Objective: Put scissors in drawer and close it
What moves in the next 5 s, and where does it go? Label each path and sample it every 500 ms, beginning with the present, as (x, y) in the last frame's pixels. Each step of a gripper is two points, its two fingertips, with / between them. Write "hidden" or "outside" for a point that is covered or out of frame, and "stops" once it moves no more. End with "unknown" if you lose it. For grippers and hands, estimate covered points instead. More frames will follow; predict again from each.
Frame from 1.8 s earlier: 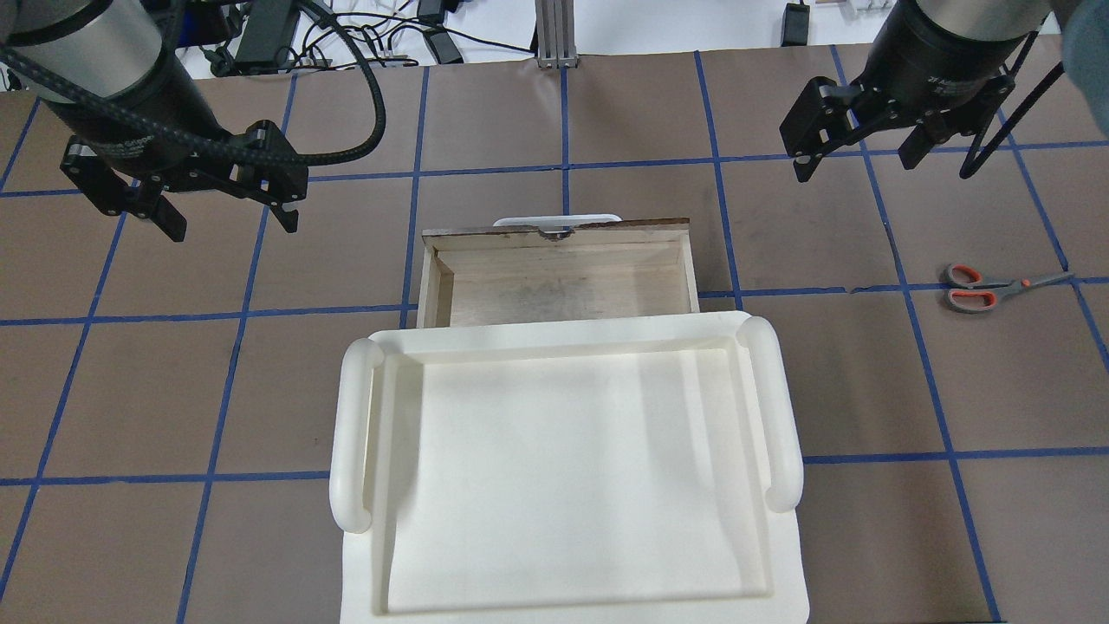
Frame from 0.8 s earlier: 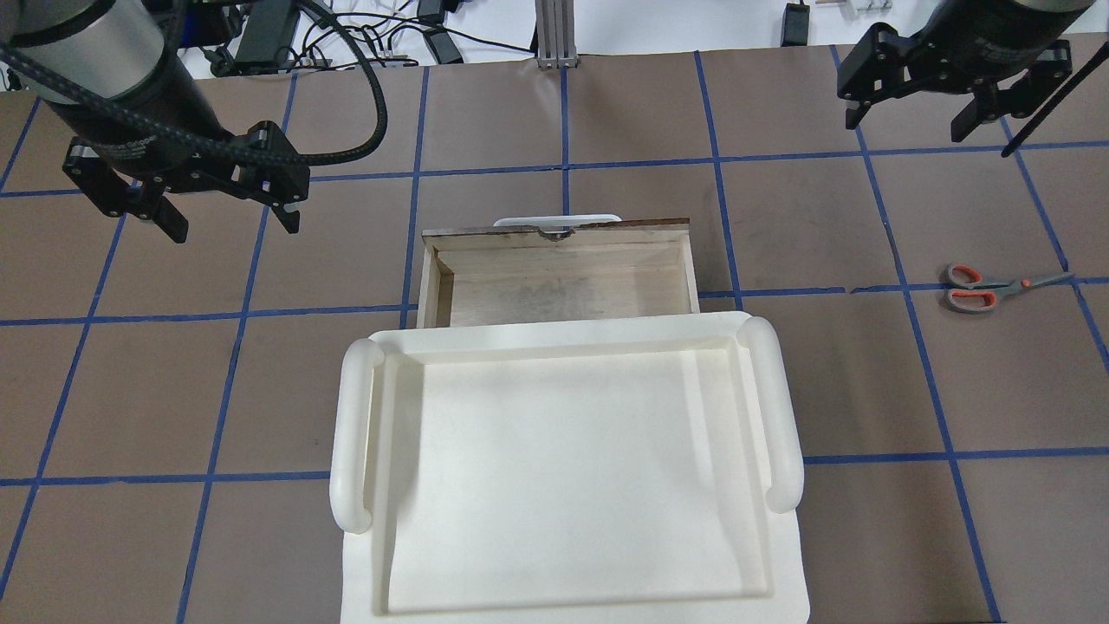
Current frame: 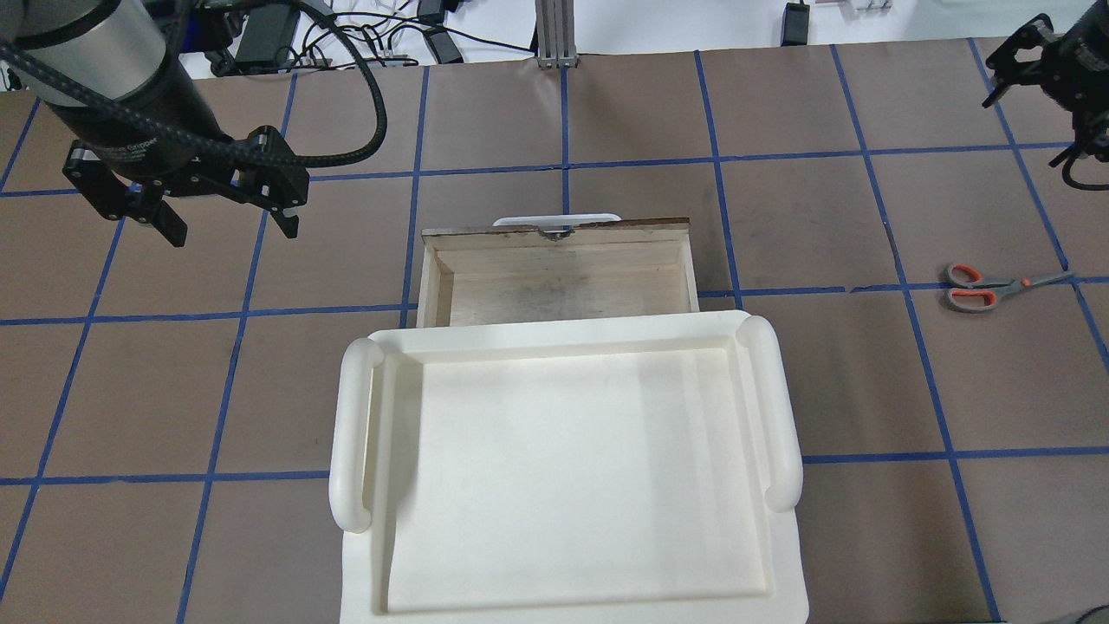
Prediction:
robot's left gripper: (185, 238)/(289, 230) (185, 245)/(289, 236) (191, 258)/(294, 250) (190, 261)/(293, 253) (189, 261)/(292, 253) (190, 258)/(293, 250) (182, 258)/(287, 250) stops
robot's right gripper: (998, 109)/(1056, 164) (1040, 174)/(1073, 234) (1013, 223)/(1040, 280) (990, 253)/(1016, 307) (993, 268)/(1015, 319) (991, 284)/(1016, 330) (997, 297)/(1009, 317) (1008, 290)/(1012, 297) (1011, 279)/(1012, 282) (1011, 266)/(1029, 290) (1000, 251)/(1038, 300)

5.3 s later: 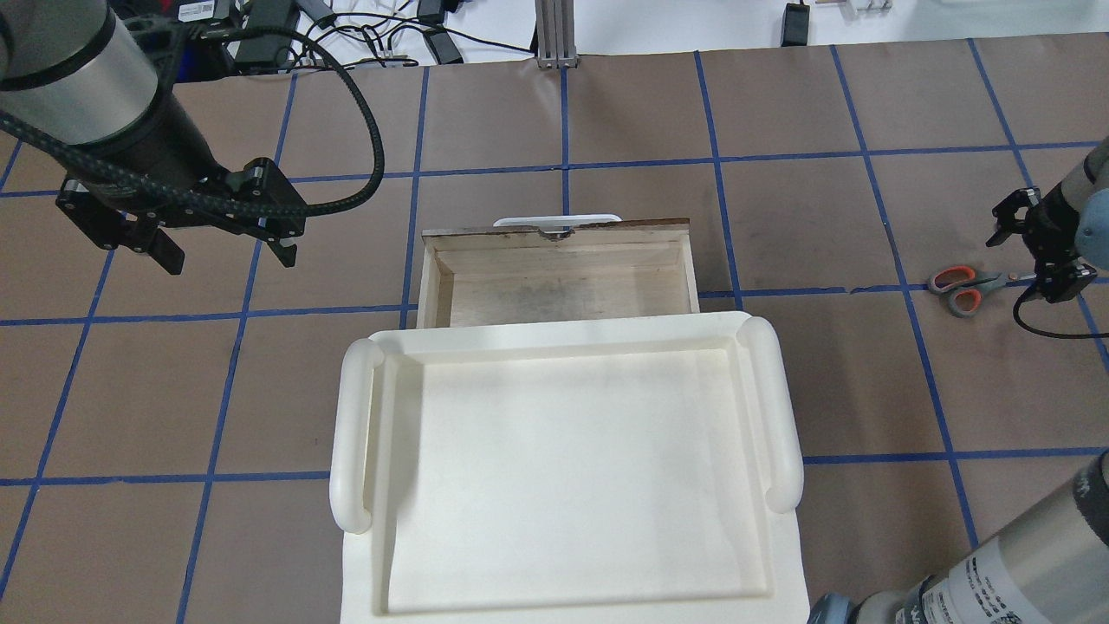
orange and grey scissors: (984, 284) (984, 284) (983, 282) (982, 280) (982, 275) (979, 244) (901, 188) (772, 176) (633, 211) (584, 223) (554, 236)
robot's right gripper: (994, 248)/(1024, 298) (986, 255)/(1012, 302) (979, 267)/(995, 297) (981, 271)/(991, 291) (985, 269)/(994, 287) (984, 235)/(993, 255) (910, 173)/(921, 195) (778, 160)/(789, 183) (645, 194)/(654, 219) (577, 211)/(583, 235) (572, 223)/(575, 247)

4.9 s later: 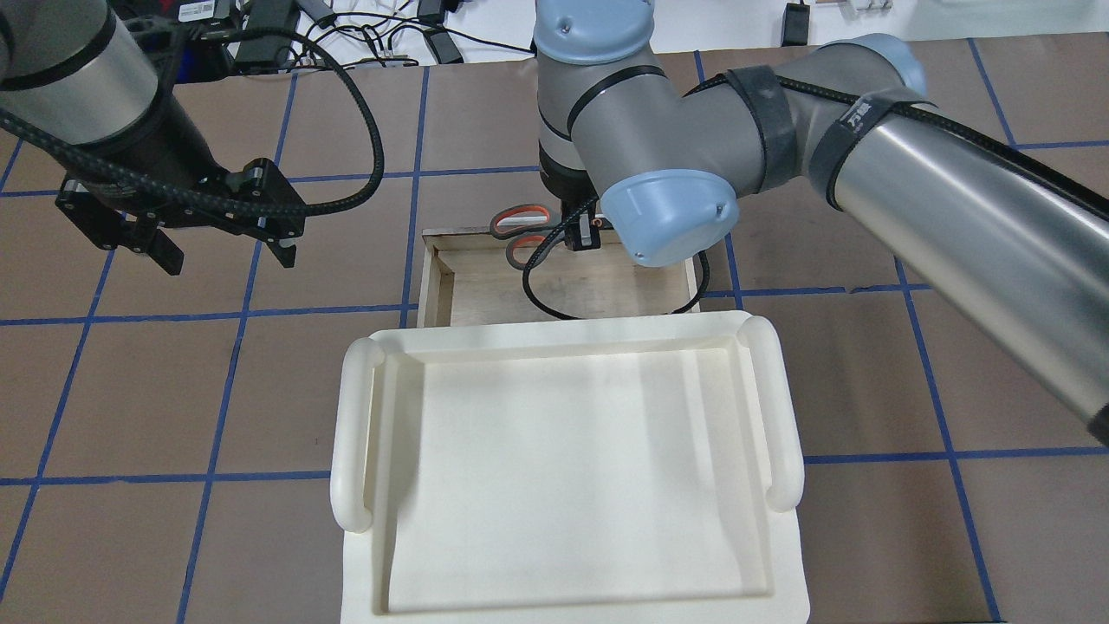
orange and grey scissors: (554, 231) (551, 254) (548, 276) (548, 290) (548, 300) (552, 307) (553, 313) stops
robot's left gripper: (182, 265)/(287, 259) (182, 265)/(287, 259) (182, 265)/(287, 259) (182, 265)/(286, 258) (182, 265)/(287, 259) (182, 265)/(287, 259) (181, 265)/(286, 259) (184, 265)/(289, 258) (203, 241)/(303, 232) (313, 200)/(402, 191) (448, 183)/(522, 173)
robot's right gripper: (570, 219)/(574, 243) (573, 242)/(574, 266) (569, 266)/(570, 290) (565, 282)/(567, 305) (565, 293)/(567, 316) (565, 301)/(567, 323) (559, 300)/(561, 340) (574, 251)/(579, 316) (649, 191)/(682, 255) (769, 148)/(837, 203) (786, 154)/(880, 182)

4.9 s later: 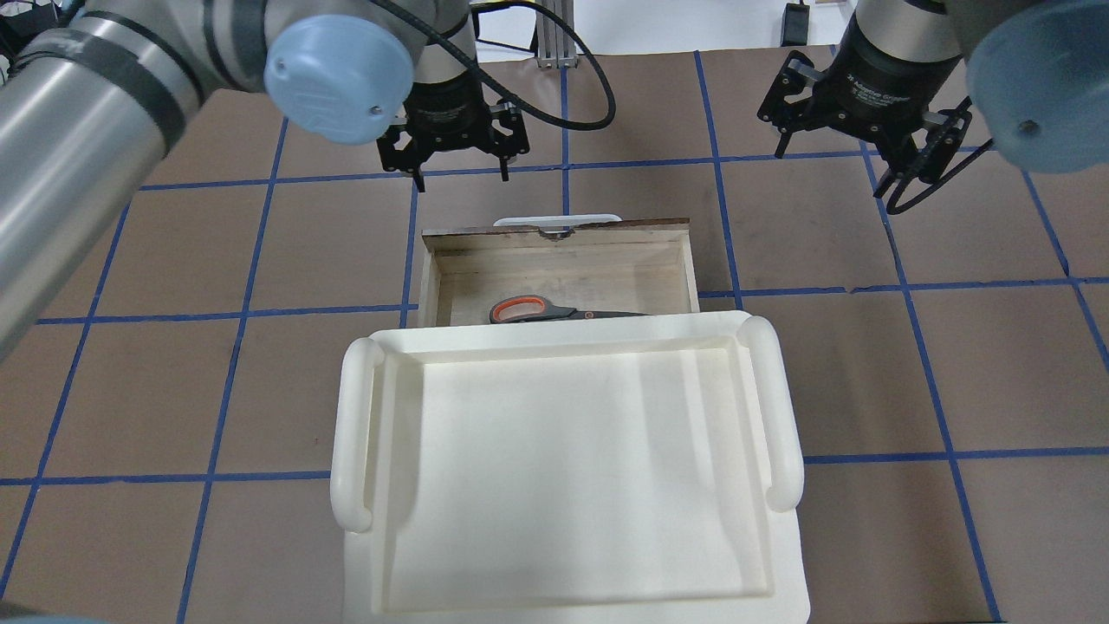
wooden drawer with white handle: (558, 286) (558, 286) (558, 286) (553, 305) (551, 331) (553, 350) (555, 366) (558, 381) (560, 390) hidden hidden
cabinet with white tray top: (568, 475) (568, 475) (568, 475) (568, 475) (567, 486) (572, 499) (570, 490) (568, 480) stops
robot's left gripper: (423, 184)/(499, 174) (502, 192)/(568, 184) (516, 222)/(579, 216) (511, 242)/(576, 237) (502, 272)/(571, 266) (492, 295)/(563, 288) (503, 278)/(572, 270) (504, 294)/(575, 286) (492, 335)/(565, 328) (493, 339)/(566, 329) (498, 258)/(570, 248)
robot's right gripper: (785, 153)/(874, 189) (797, 148)/(898, 151) (811, 137)/(917, 131) (817, 161)/(922, 152) (827, 163)/(934, 154) (829, 165)/(938, 154) (829, 169)/(938, 158) (855, 182)/(977, 169) (834, 222)/(951, 211) (818, 143)/(926, 133) (825, 134)/(936, 124)

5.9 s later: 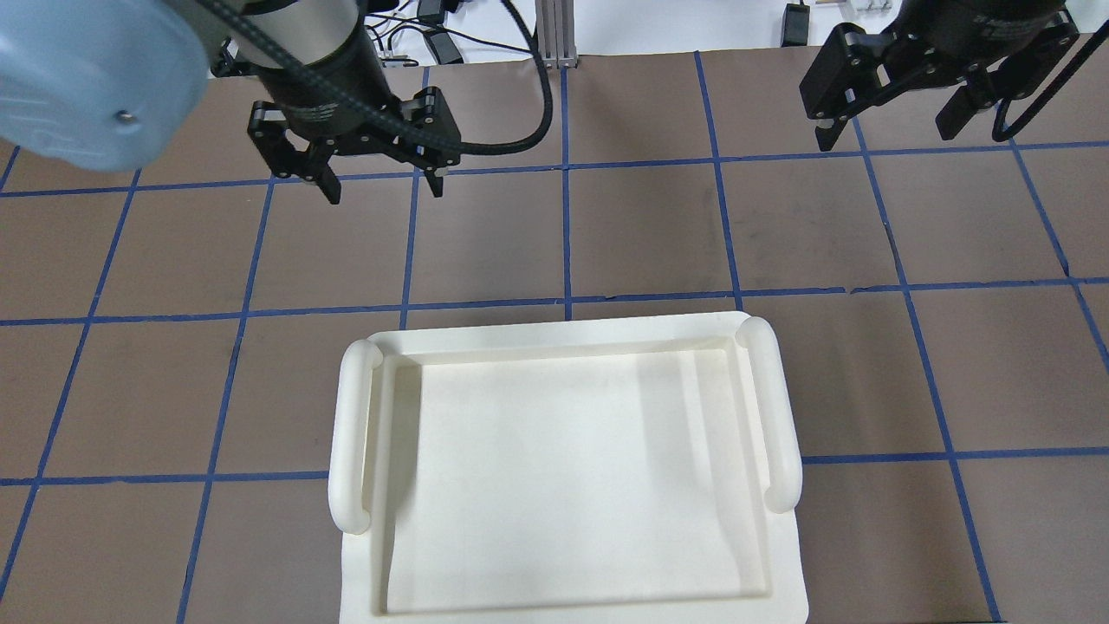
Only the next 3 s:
robot's left gripper: (337, 199)/(433, 193) (270, 239)/(366, 232) (249, 215)/(347, 208) (240, 218)/(341, 210) (241, 219)/(342, 211) stops
robot's right gripper: (825, 140)/(936, 131) (824, 138)/(935, 130) (822, 140)/(935, 132) (818, 149)/(928, 142) (818, 153)/(928, 147) stops

